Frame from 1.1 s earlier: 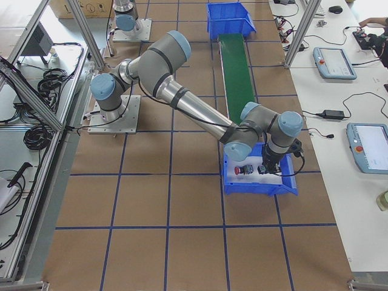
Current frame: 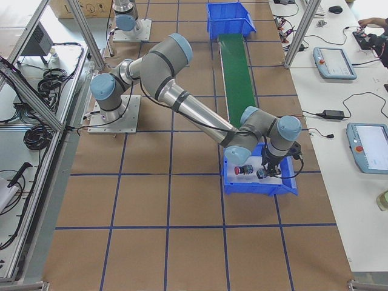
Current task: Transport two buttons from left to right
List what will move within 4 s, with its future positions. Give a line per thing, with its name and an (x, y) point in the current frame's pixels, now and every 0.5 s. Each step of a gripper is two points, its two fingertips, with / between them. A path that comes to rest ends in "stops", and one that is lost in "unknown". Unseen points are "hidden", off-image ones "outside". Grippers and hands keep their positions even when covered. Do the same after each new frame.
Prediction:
robot's right gripper: (264, 165)/(268, 175) (265, 161)/(269, 171) (262, 137)/(267, 149) (257, 82)/(266, 94) (243, 45)/(252, 55) (232, 37)/(241, 47) (218, 35)/(225, 46) (207, 37)/(211, 48) (204, 34)/(207, 45)

